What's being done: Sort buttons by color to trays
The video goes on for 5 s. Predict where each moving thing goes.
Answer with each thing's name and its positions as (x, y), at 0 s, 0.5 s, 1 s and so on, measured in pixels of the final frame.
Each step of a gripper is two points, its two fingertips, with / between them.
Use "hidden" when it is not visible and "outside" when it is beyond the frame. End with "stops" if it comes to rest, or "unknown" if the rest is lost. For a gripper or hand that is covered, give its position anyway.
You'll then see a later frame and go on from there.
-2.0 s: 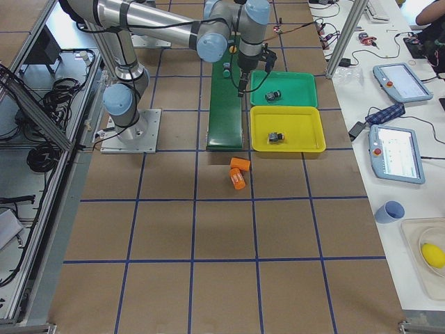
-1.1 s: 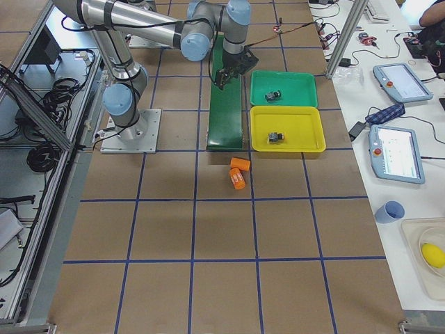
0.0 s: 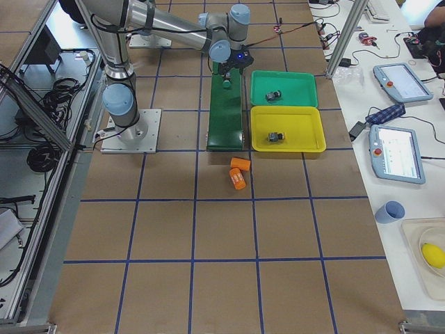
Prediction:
green push button: (227, 82) (228, 84) (229, 87) (233, 86) (245, 80) (265, 82) (272, 84) stops
yellow push button: hidden hidden hidden hidden (232, 65) (232, 68) (232, 71) (232, 73) (232, 76) (232, 79) (232, 82)
robot's right gripper: (240, 75)/(224, 80) (240, 79)/(225, 83) (236, 84)/(222, 87) (235, 86)/(228, 88) (247, 77)/(241, 81) (267, 79)/(263, 84) (272, 83)/(271, 88) (272, 82)/(272, 88) (274, 75)/(273, 86) (262, 68)/(255, 78) (243, 75)/(230, 81)

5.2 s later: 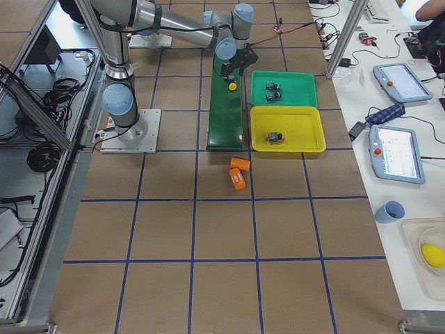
yellow push button: (232, 83) (234, 84) (236, 86) (243, 89) (255, 94) (262, 108) (267, 118) (271, 121) stops
robot's right gripper: (240, 77)/(227, 83) (241, 83)/(228, 88) (238, 87)/(231, 90) (240, 86)/(236, 89) (254, 93)/(251, 97) (261, 109)/(261, 114) (269, 115)/(271, 121) (271, 113)/(276, 126) (258, 92)/(263, 106) (233, 66)/(234, 80) (217, 49)/(216, 63)

